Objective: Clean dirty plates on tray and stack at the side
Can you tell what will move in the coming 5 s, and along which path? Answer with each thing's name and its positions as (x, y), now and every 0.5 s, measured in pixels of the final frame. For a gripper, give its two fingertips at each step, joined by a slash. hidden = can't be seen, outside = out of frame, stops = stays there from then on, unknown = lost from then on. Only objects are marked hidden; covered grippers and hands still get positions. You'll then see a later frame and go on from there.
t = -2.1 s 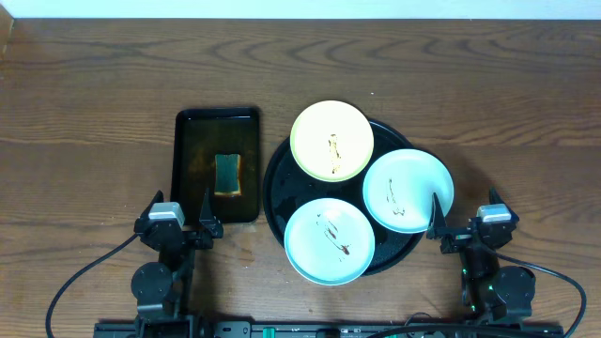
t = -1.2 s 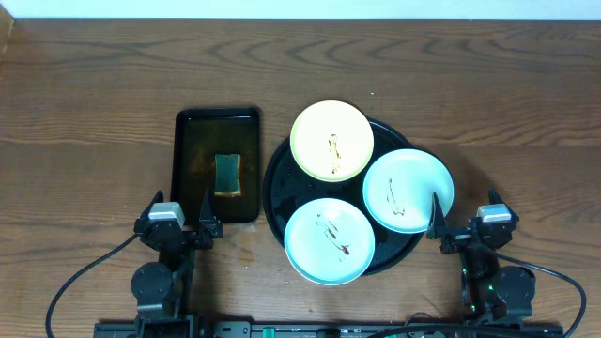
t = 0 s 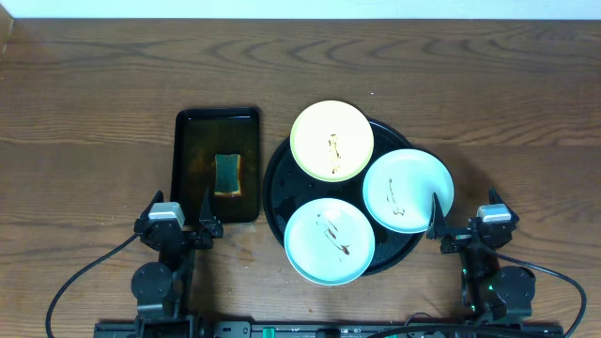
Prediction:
green and orange sponge: (227, 175) (227, 175) (227, 175) (227, 175) (227, 175) (227, 175) (229, 175) (230, 175) (230, 175) (227, 166) (218, 146)
robot's left gripper: (163, 193)/(207, 191) (170, 203)/(212, 199) (162, 191)/(206, 183) (166, 171)/(207, 162) (203, 161)/(239, 159) (213, 178)/(239, 176) (218, 177)/(239, 175) (222, 176)/(237, 176) (226, 176)/(228, 176) (224, 174)/(226, 174) (215, 151)/(217, 150)
robot's right gripper: (435, 195)/(487, 190) (436, 195)/(486, 195) (436, 175)/(485, 178) (430, 168)/(479, 171) (430, 168)/(479, 171) (430, 168)/(479, 171) (430, 168)/(479, 171) (430, 168)/(479, 171) (430, 169)/(478, 173) (430, 170)/(478, 174) (435, 172)/(485, 176)

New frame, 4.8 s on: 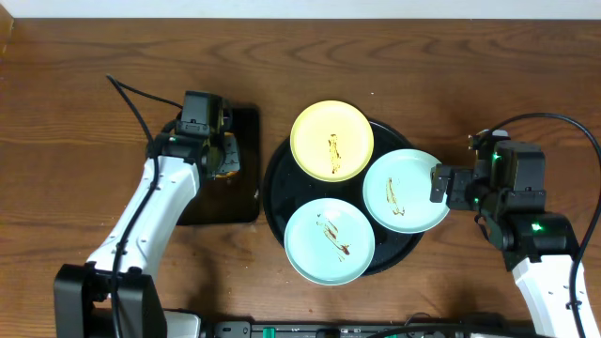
green and orange sponge: (224, 157) (211, 133) (209, 131) (208, 132) (210, 137) (213, 148) (226, 171) (271, 154) (368, 167) (392, 193) (385, 194)
robot's left gripper: (219, 157)/(220, 156) (207, 138)/(209, 137) (206, 138)/(207, 138) (206, 139)/(207, 139) (206, 141)/(207, 141) (206, 142)/(208, 142) (224, 171)/(226, 171) (275, 155)/(277, 155) (367, 168)/(368, 169) (402, 208)/(403, 209) (381, 181)/(382, 182)
robot's right gripper: (433, 171)/(482, 175) (440, 176)/(490, 182) (445, 179)/(476, 187) (437, 190)/(447, 192) (442, 191)/(442, 191) stops

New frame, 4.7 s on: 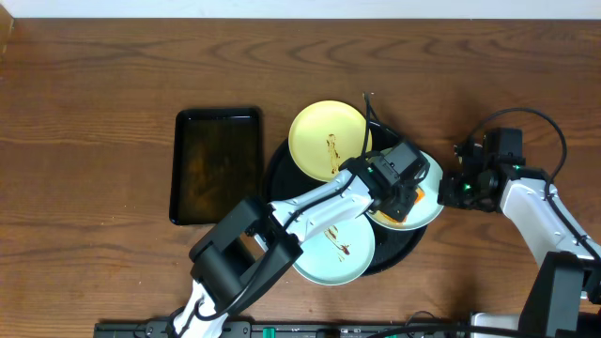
green and orange sponge: (402, 204) (374, 187) (346, 171) (319, 152) (293, 141) (264, 137) (236, 139) (231, 140) (231, 141) (241, 139) (267, 133)
pale green plate: (401, 190) (401, 191) (400, 192) (397, 195) (416, 178) (423, 157) (415, 138) (452, 145) (498, 161) (484, 168) (484, 166)
robot's left gripper: (398, 201)/(400, 202) (373, 179)/(374, 180) (363, 166)/(365, 167) (317, 150)/(318, 151) (290, 136)/(292, 136) (257, 136)/(259, 135) (224, 136)/(226, 135) (224, 138)/(226, 138) (224, 139)/(226, 138) (227, 137)/(229, 136) (264, 131)/(266, 131)
robot's right gripper: (442, 193)/(442, 193) (441, 195)/(441, 195) (439, 196)/(443, 197) (435, 197)/(435, 197) (477, 168)/(477, 168) (454, 158)/(454, 158) (448, 133)/(448, 133) (501, 143)/(501, 143) (542, 185)/(545, 187) (441, 147)/(457, 150) (367, 148)/(382, 147)

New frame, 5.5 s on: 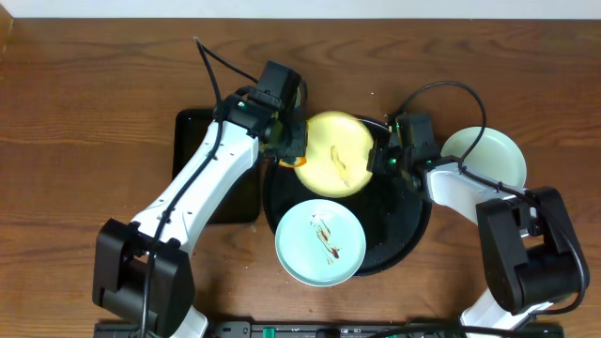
green and orange sponge: (292, 146) (323, 151) (365, 187) (367, 182) (346, 163) (338, 151) (360, 175) (360, 183) (339, 167) (319, 154) (289, 150)
yellow plate: (333, 154) (350, 172) (354, 173) (355, 174) stops
light blue plate: (320, 242) (320, 242) (320, 242) (322, 245) (332, 256) stops
robot's left gripper: (290, 145)/(292, 145) (321, 151)/(322, 152) (365, 186)/(367, 186) (368, 186)/(370, 186) (338, 163)/(340, 163) (334, 148)/(336, 148) (358, 182)/(360, 182) (362, 190)/(364, 191) (326, 166)/(328, 166) (312, 154)/(313, 154) (279, 148)/(281, 148)
robot's right gripper: (371, 153)/(371, 153) (392, 175)/(392, 175) (393, 178)/(393, 178) (393, 179)/(393, 179) (394, 182)/(394, 182) stops

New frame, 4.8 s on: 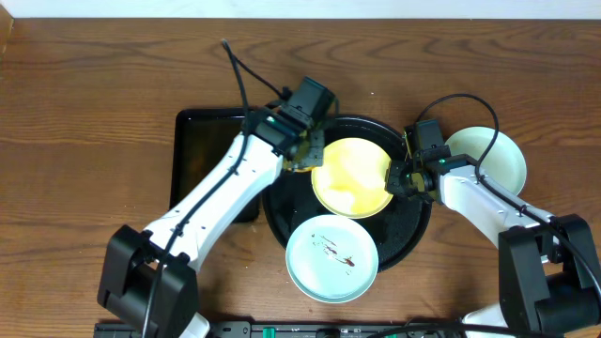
green and orange sponge: (304, 151) (266, 148) (239, 146) stops
yellow plate: (352, 178) (351, 176) (372, 155) (384, 148) (381, 143) (424, 151) (467, 159) (485, 165) stops
light blue plate: (332, 258) (332, 258) (332, 258) (332, 258) (332, 258) (332, 258) (332, 258) (332, 258) (332, 258) (333, 257) (336, 247)
robot's left gripper: (299, 150)/(300, 150) (261, 147)/(262, 147) (232, 145)/(233, 145) stops
robot's right gripper: (392, 182)/(399, 183) (392, 177)/(392, 177) (415, 149)/(415, 149) (417, 137)/(417, 137) (407, 131)/(407, 131) (430, 135)/(430, 135) (512, 157)/(512, 157) (526, 165)/(544, 174) (424, 190)/(442, 195) (371, 250)/(388, 250) (373, 245)/(373, 245)

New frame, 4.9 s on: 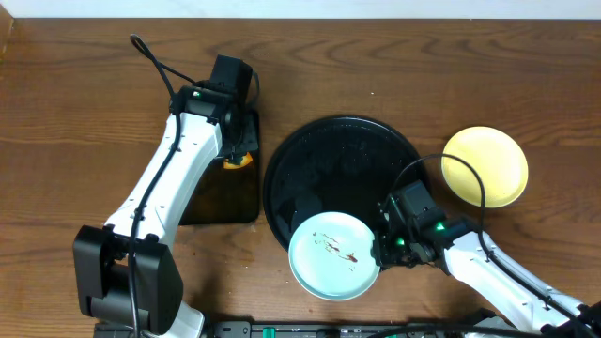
green and orange sponge: (238, 148) (238, 148) (232, 156) (225, 167) (221, 168) (218, 161) (206, 139) (189, 115) (182, 109) (198, 133) (214, 157)
light blue plate: (334, 255) (344, 212) (347, 203) (350, 204) stops
robot's left gripper: (231, 147)/(233, 147) (231, 147)/(233, 147) (231, 147)/(233, 147) (225, 168)/(227, 167) (211, 171)/(213, 171) (215, 169)/(217, 168) (200, 137)/(202, 136) (183, 117)/(185, 116) (175, 113)/(177, 113) (198, 145)/(200, 145) (210, 156)/(212, 156)
robot's right gripper: (372, 253)/(374, 253) (381, 206)/(381, 206) (391, 203)/(391, 203) (391, 203)/(391, 203) (391, 203)/(391, 203) (391, 204)/(391, 204) (391, 204)/(391, 204) (392, 205)/(392, 205) stops

